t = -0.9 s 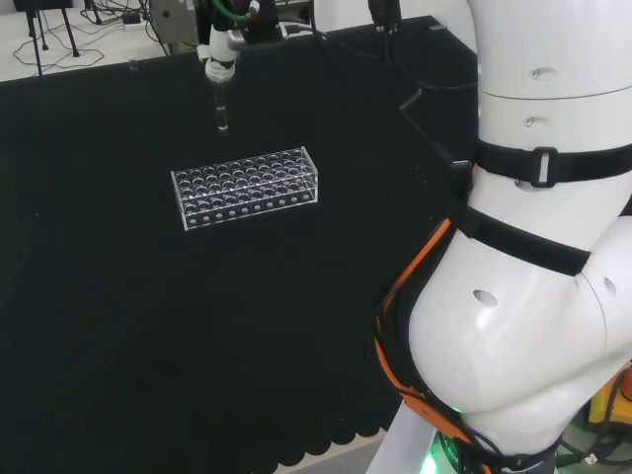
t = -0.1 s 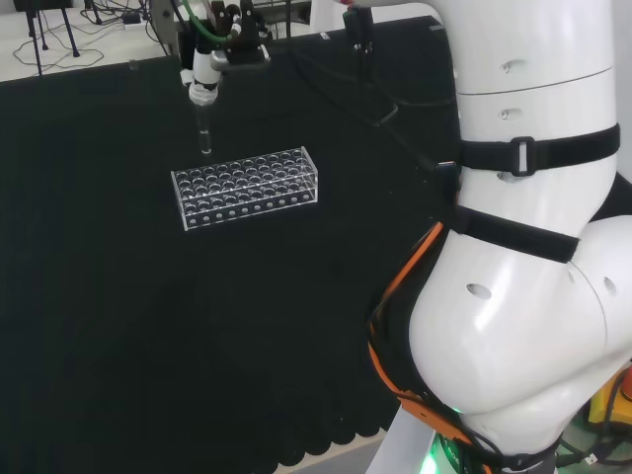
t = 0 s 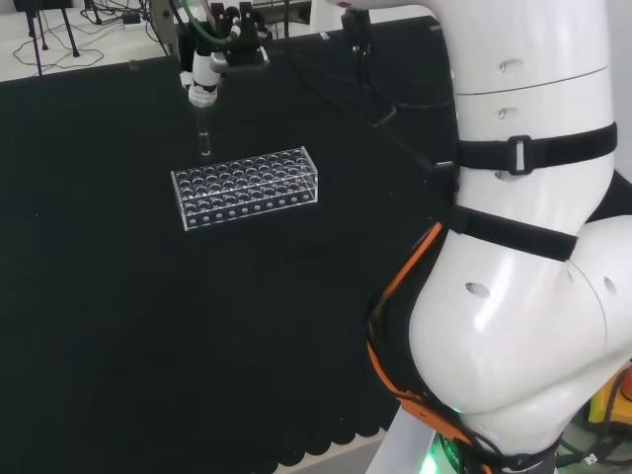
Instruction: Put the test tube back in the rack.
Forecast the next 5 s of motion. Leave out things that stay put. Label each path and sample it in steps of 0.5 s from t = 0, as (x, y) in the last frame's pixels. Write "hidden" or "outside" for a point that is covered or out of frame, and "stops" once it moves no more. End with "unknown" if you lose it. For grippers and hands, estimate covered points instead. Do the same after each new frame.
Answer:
clear test tube: (201, 117) (200, 122) (203, 129) (206, 135) (207, 139) (208, 143) (209, 147) (209, 153) (209, 164) (208, 172) (209, 171)
robot's hand: (208, 93) (208, 99) (210, 105) (213, 112) (216, 115) (217, 117) (218, 121) (218, 128) (214, 140) (210, 151) (200, 136)

